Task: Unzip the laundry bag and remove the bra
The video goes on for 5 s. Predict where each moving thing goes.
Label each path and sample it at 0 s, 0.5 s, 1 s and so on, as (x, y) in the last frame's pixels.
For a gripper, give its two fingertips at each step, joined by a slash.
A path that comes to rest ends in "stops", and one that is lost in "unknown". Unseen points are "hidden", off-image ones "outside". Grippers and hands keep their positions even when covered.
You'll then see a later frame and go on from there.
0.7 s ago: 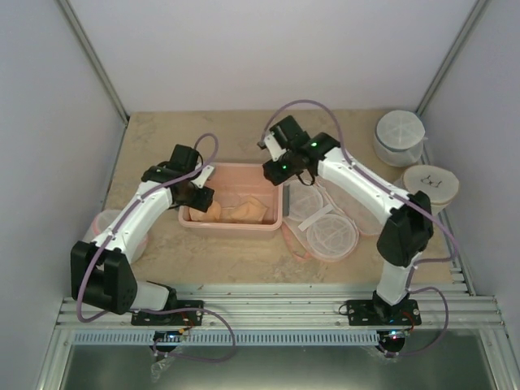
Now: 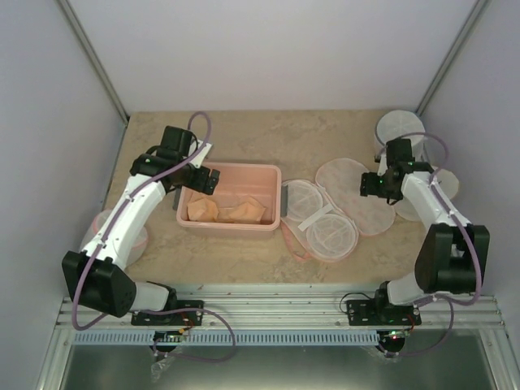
pink patterned mesh laundry bag: (339, 209) (339, 209) (339, 209) (343, 205) (357, 190) (345, 200) (332, 203) stops
robot's left gripper: (189, 170)/(217, 181) (189, 174)/(217, 184) (192, 174)/(219, 184) (192, 174)/(220, 184) (192, 174)/(220, 184) (192, 174)/(220, 184) (193, 175)/(220, 185) (193, 175)/(221, 185) (172, 167)/(202, 173) (138, 190)/(173, 188) (133, 200)/(162, 188)
robot's right gripper: (361, 189)/(384, 192) (360, 183)/(382, 185) (362, 185)/(376, 185) (371, 182)/(372, 182) (387, 149)/(387, 149) (333, 187)/(334, 187) (301, 193)/(317, 192) (307, 168)/(332, 167) (335, 159)/(365, 152) (335, 182)/(363, 170) (343, 190)/(372, 185)

